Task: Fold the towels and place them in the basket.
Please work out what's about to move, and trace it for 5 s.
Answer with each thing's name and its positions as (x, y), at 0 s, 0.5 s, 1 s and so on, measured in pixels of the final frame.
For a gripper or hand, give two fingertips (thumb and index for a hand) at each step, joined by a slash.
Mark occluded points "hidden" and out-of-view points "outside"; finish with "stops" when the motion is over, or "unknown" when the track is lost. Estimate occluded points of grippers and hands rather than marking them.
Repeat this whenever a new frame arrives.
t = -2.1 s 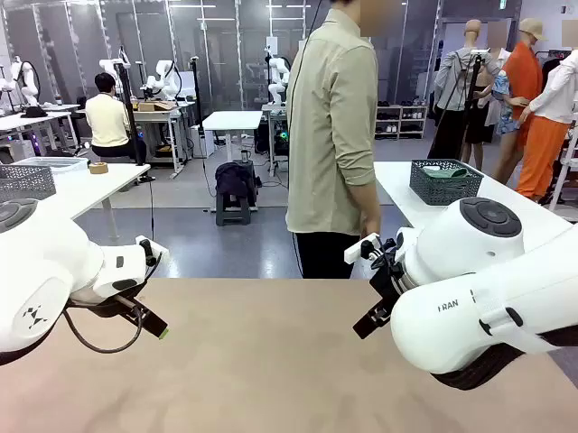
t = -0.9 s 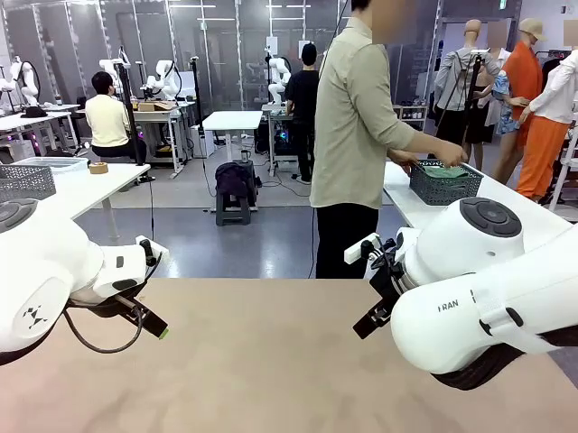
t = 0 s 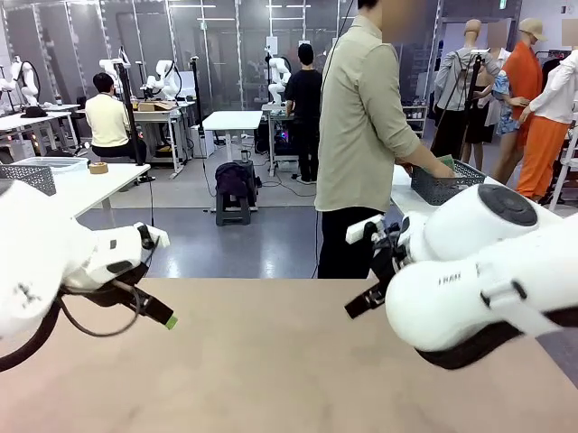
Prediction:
hand on the left: (454, 174)/(456, 182) (448, 170)/(448, 180) (377, 225)/(364, 234) (382, 222)/(369, 233) (386, 219)/(375, 232) (383, 219)/(371, 231) (379, 218)/(368, 230) (379, 217)/(367, 228) (381, 216)/(369, 226) (383, 211)/(371, 221) (409, 193)/(399, 204)
robot's left gripper: (170, 322)/(141, 306) (135, 266)/(115, 267) (87, 241)/(93, 256) (68, 253)/(86, 278) (66, 255)/(83, 281) (50, 243)/(67, 271) (10, 211)/(31, 248) (8, 201)/(26, 245) outside outside outside
robot's right gripper: (386, 296)/(352, 313) (402, 235)/(370, 232) (415, 241)/(408, 219) (408, 276)/(411, 244) (411, 270)/(415, 238) (419, 274)/(424, 238) (479, 257)/(487, 215) (488, 249)/(499, 204) (514, 247)/(528, 199) (542, 250)/(556, 200) (546, 251)/(564, 199)

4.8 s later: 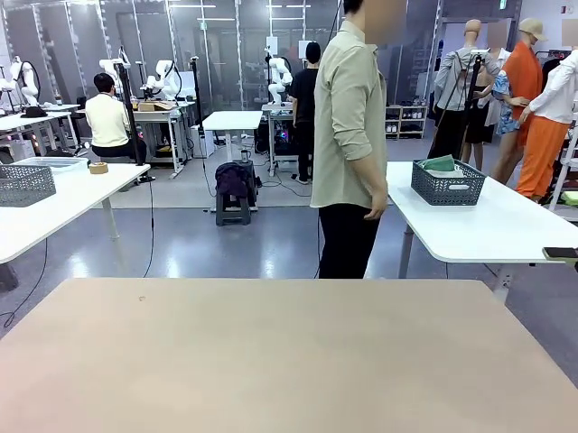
dark gray perforated basket: (448, 182) (448, 182) (442, 179) (432, 168) (443, 142) (453, 127) (457, 115) (463, 113) (468, 152) (480, 198) (526, 215)
green towel with white tag: hidden hidden hidden hidden hidden (444, 121) (435, 140) (426, 157) stops
green towel: (439, 166) (439, 166) (434, 162) (425, 151) (428, 131) (433, 122) (412, 153) (402, 164) (402, 164) hidden hidden
light gray towel: (444, 175) (444, 175) (436, 171) (423, 161) (427, 147) (440, 138) (446, 158) (449, 166) stops
hand on the left: (383, 208)/(369, 218) (449, 169)/(444, 182) (451, 169)/(450, 182) (445, 160)/(446, 171) (449, 131)/(453, 142) (458, 118)/(465, 126) (459, 110)/(468, 115) (464, 109)/(472, 114) (469, 143)/(476, 151) (466, 190)/(475, 201) (374, 241)/(370, 253)
hand on the right: outside outside outside outside outside outside (432, 104)/(438, 102) (435, 109)/(442, 105) (443, 125)/(450, 125) outside (510, 188)/(528, 188)

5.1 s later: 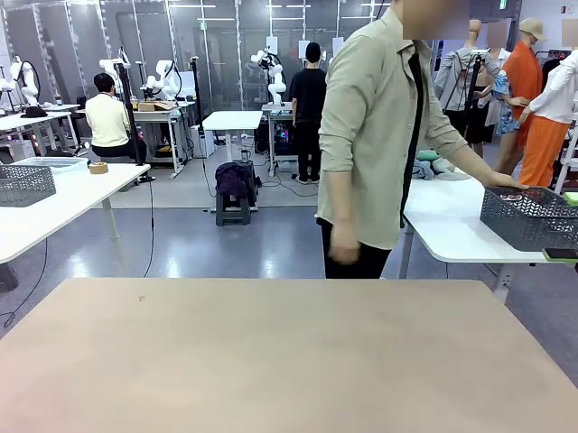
green towel with white tag: (426, 157) (426, 157) (426, 157) (426, 157) (426, 157) (429, 149) (431, 141) (415, 138) (338, 195) (294, 232) (281, 230)
hand on the left: (356, 252)/(349, 263) (366, 235)/(358, 246) (382, 236)/(369, 249) (383, 224)/(372, 237) (384, 212)/(375, 225) (384, 202)/(377, 214) (385, 192)/(379, 204) (395, 151)/(392, 164) (312, 167)/(307, 178) (252, 196)/(252, 208) (217, 186)/(218, 204)
hand on the right: (510, 188)/(528, 188) (438, 187)/(435, 196) (402, 183)/(398, 193) (398, 166)/(395, 175) (395, 150)/(391, 158) (413, 135)/(411, 143) (432, 120)/(431, 128) (415, 112)/(418, 110) (361, 157)/(359, 164) (330, 191)/(326, 205) (340, 183)/(331, 196)

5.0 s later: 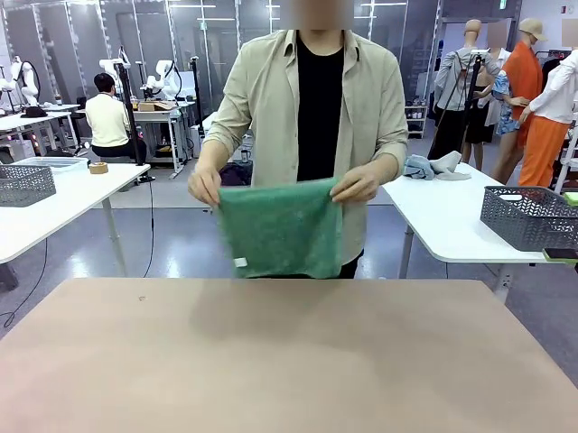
green towel with white tag: (281, 230) (263, 287) (262, 358) stops
hand on the left: (217, 186)/(218, 204) (197, 196)/(194, 212) (216, 286)/(210, 309) (230, 281)/(222, 294) (263, 276)/(257, 286) (287, 273)/(281, 285) (365, 249)/(356, 260) (400, 248)/(388, 264) (393, 237)/(382, 250) (388, 210)/(383, 222) (399, 186)/(398, 197)
hand on the right: (340, 183)/(331, 196) (347, 203)/(344, 217) (333, 291)/(342, 307) (342, 266)/(350, 283) (344, 239)/(352, 248) (359, 222)/(362, 231) (393, 193)/(398, 199) outside (404, 150)/(412, 149) (412, 156)/(420, 155) (416, 132)/(423, 131)
robot's left gripper: outside outside outside outside outside outside outside/(10, 257) outside/(17, 270) outside/(18, 267) (46, 283)/(83, 240) (93, 313)/(124, 274)
robot's right gripper: (545, 251)/(564, 200) (545, 251)/(564, 200) (545, 251)/(564, 200) (545, 251)/(564, 200) (543, 247)/(560, 196) (523, 244)/(526, 212) (485, 260)/(481, 286) (481, 273)/(482, 310) (480, 269)/(481, 306) (437, 267)/(441, 315) (400, 307)/(405, 356)

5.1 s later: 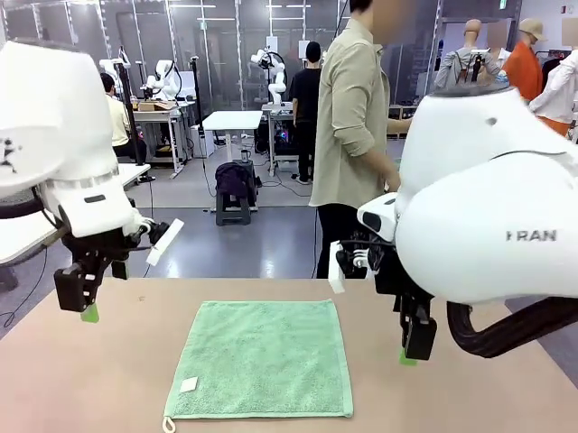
blue-gray towel: hidden hidden hidden hidden hidden (468, 149) (454, 180) (434, 190) (434, 194) (435, 194) (428, 195)
hand on the left: (402, 181)/(401, 192) (418, 136)/(424, 143) (422, 135)/(429, 142) (427, 140)/(434, 148) (447, 139)/(450, 147) (477, 118)/(480, 127) (456, 163)/(452, 175) (447, 180)/(441, 192) (464, 188)/(458, 199) (455, 196)/(450, 207) (443, 201)/(439, 211)
hand on the right: (416, 126)/(424, 124) (411, 129)/(417, 124) (423, 129)/(429, 124) outside (419, 132)/(428, 134) (442, 112)/(449, 111) outside outside outside outside outside
robot's left gripper: (91, 316)/(122, 278) (87, 364)/(119, 319) (93, 374)/(123, 327) (93, 374)/(124, 327) (109, 396)/(140, 348) (149, 431)/(172, 382) outside/(184, 395) outside/(183, 393) outside/(185, 396) outside/(183, 400) outside/(181, 400)
robot's right gripper: (401, 312)/(406, 360) (394, 338)/(399, 389) (390, 338)/(394, 388) (388, 338)/(393, 389) (377, 348)/(383, 401) (355, 370)/(359, 422) (345, 386)/outside (345, 393)/outside (342, 397)/outside (345, 401)/outside (347, 400)/outside

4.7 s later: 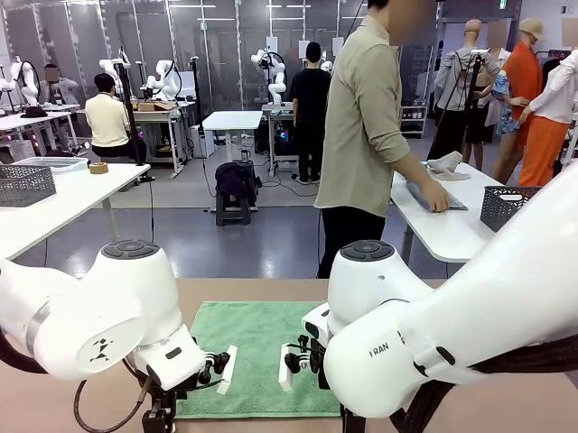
blue-gray towel: (435, 195) (423, 195) (420, 191) (418, 186) (417, 184) (425, 198) (463, 228) stops
hand on the left: (447, 200)/(443, 211) (441, 201)/(435, 211) (434, 190)/(429, 199) (427, 178)/(423, 188) (424, 171)/(421, 181) (438, 189)/(433, 198) (482, 226)/(490, 237) (478, 225)/(485, 236) (368, 232)/(362, 244) (385, 221)/(380, 235) (376, 222)/(370, 235)
hand on the right: outside outside outside outside (412, 158)/(419, 159) (413, 165)/(420, 168) outside outside (404, 180)/(415, 175) (405, 182)/(415, 178) (411, 182)/(422, 178)
robot's left gripper: outside/(182, 400) outside/(181, 399) outside/(183, 402) (172, 427)/(181, 397) (174, 423)/(180, 401) (176, 416)/(179, 407) (177, 413)/(178, 408) (177, 412)/(178, 408) (176, 402)/(177, 398) (171, 378)/(172, 374) (167, 384)/(168, 380)
robot's right gripper: (345, 401)/outside (349, 401)/outside (349, 405)/outside (346, 401)/(349, 431) (346, 405)/(348, 427) (348, 409)/(349, 420) (349, 411)/(350, 415) (349, 411)/(349, 414) (348, 403)/(348, 406) (350, 385)/(350, 389) (354, 389)/(354, 392)

